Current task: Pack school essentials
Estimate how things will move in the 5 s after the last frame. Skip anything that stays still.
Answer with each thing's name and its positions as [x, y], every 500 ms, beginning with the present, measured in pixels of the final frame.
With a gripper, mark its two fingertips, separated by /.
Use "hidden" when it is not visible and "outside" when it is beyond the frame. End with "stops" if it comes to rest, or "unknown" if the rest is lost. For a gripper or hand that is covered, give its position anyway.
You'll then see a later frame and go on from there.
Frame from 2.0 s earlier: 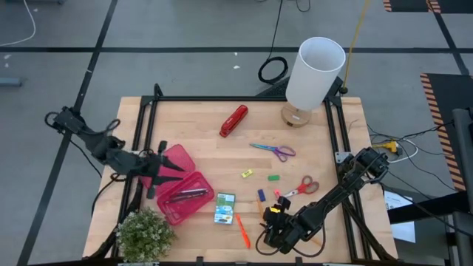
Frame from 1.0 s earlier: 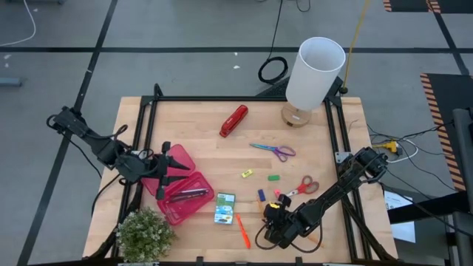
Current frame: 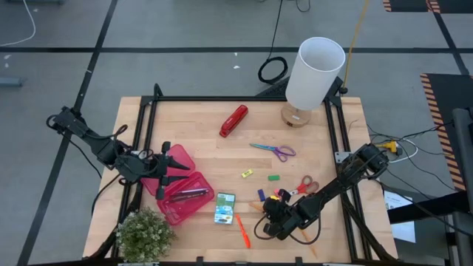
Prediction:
yellow pencil: [270, 214] [270, 214] [270, 214] [270, 214] [269, 212] [246, 206] [232, 191] [209, 190] [198, 189] [194, 191] [187, 196]
robot's right gripper: [266, 211]/[266, 210] [264, 211]/[265, 210] [265, 214]/[267, 206] [267, 210]/[267, 210] [263, 211]/[263, 210] [243, 206]/[243, 206] [227, 190]/[227, 190] [205, 188]/[205, 188] [191, 188]/[191, 187] [188, 190]/[188, 189] [189, 193]/[188, 187]

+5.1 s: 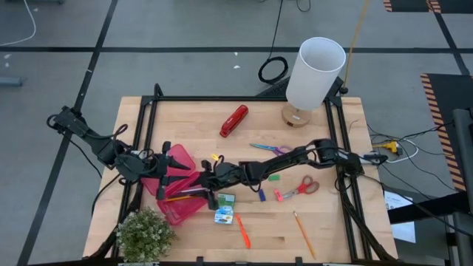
robot's left gripper: [191, 170]/[190, 177] [191, 170]/[190, 177] [197, 179]/[196, 186] [213, 200]/[211, 207] [234, 212]/[230, 222] [236, 216]/[230, 228] [241, 221]/[232, 233] [245, 226]/[238, 233] [242, 225]/[238, 229] [240, 227]/[240, 228] [243, 225]/[242, 226]
robot's right gripper: [190, 194]/[189, 186] [218, 205]/[217, 196] [252, 210]/[253, 202] [268, 206]/[269, 198] [273, 216]/[274, 208] [277, 219]/[278, 210] stops

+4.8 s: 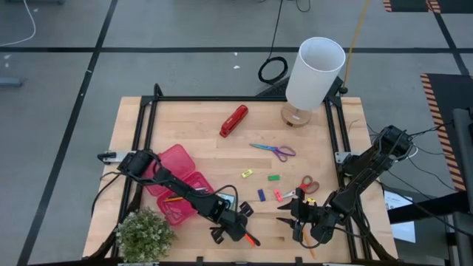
orange pen: [243, 232] [240, 218] [222, 194] [199, 182] [189, 186] [187, 194] [186, 202] stops
robot's left gripper: [242, 227]/[241, 228] [245, 220]/[243, 221] [220, 191]/[220, 193] [193, 181]/[194, 183] [185, 184]/[186, 186] [185, 192]/[186, 194] [181, 192]/[184, 200] [188, 180]/[190, 187] [195, 183]/[197, 191] stops
robot's right gripper: [277, 218]/[278, 210] [277, 218]/[278, 210] [277, 218]/[278, 210] [276, 217]/[277, 208] [276, 215]/[277, 206] [277, 217]/[278, 208] [275, 220]/[276, 211] [281, 229]/[284, 221] [295, 247]/[298, 239] [305, 248]/[308, 240] [308, 244]/[310, 238]

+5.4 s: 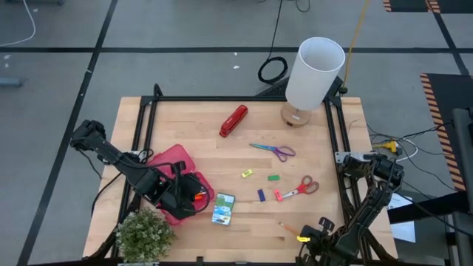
yellow pencil: [302, 236] [302, 236] [298, 234] [286, 226] [271, 217] [258, 211] [254, 206] [261, 195] [262, 194] [259, 191] [245, 185]
robot's left gripper: [198, 183]/[200, 191] [198, 183]/[200, 191] [199, 182]/[200, 190] [200, 182]/[201, 190] [211, 187]/[211, 196] [204, 172]/[206, 186] [210, 179]/[211, 192] [237, 181]/[236, 195] [250, 182]/[248, 197] [255, 183]/[254, 192] [253, 188]/[253, 190]
robot's right gripper: [309, 238]/[309, 237] [308, 239]/[308, 238] [306, 239]/[306, 238] [295, 233]/[295, 232] [274, 221]/[274, 220] [261, 211]/[261, 210] [249, 206]/[249, 205] [256, 193]/[257, 192] [258, 191]/[258, 190] stops

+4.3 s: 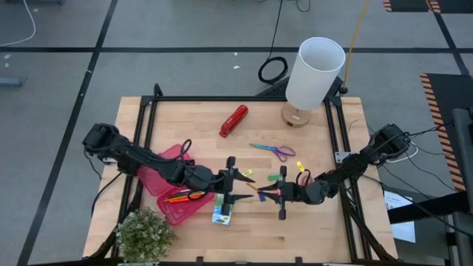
yellow pencil: [263, 194] [250, 187] [236, 181] [219, 183] [201, 185] [193, 186] [187, 184] [179, 177] [186, 184] [185, 190] [183, 193]
robot's left gripper: [255, 182]/[254, 195] [254, 187]/[254, 188] [243, 185]/[243, 186] [225, 189]/[225, 190] [214, 189]/[214, 190] [214, 189]/[214, 190] [201, 178]/[201, 179] [189, 174]/[189, 175] [192, 180]/[193, 182] [188, 185]/[188, 187] [191, 178]/[192, 184]

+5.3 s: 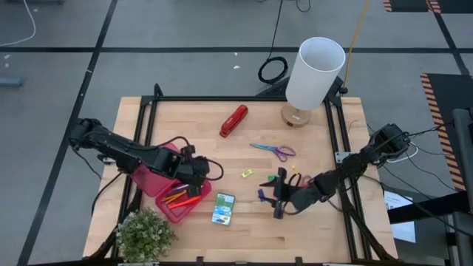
purple scissors with blue blades: [275, 151] [275, 151] [275, 151] [275, 151] [274, 152] [271, 154] [265, 163] [262, 171] [261, 175] [258, 178] [237, 181]
robot's left gripper: [203, 168]/[204, 175] [213, 168]/[213, 175] [213, 168]/[213, 174] [214, 170]/[214, 176] [215, 170]/[215, 177] [220, 170]/[219, 177] [236, 167]/[236, 180] [244, 159]/[244, 171] [244, 167]/[244, 172] [242, 173]/[242, 174] [221, 176]/[221, 177]
robot's right gripper: [258, 196]/[259, 186] [272, 180]/[274, 171] [283, 161]/[285, 153] [282, 155]/[284, 147] [281, 157]/[283, 152] [280, 156]/[281, 153] [274, 167]/[274, 165] [270, 174]/[270, 171] [270, 178]/[270, 175] [268, 180]/[268, 173] [272, 177]/[271, 164]

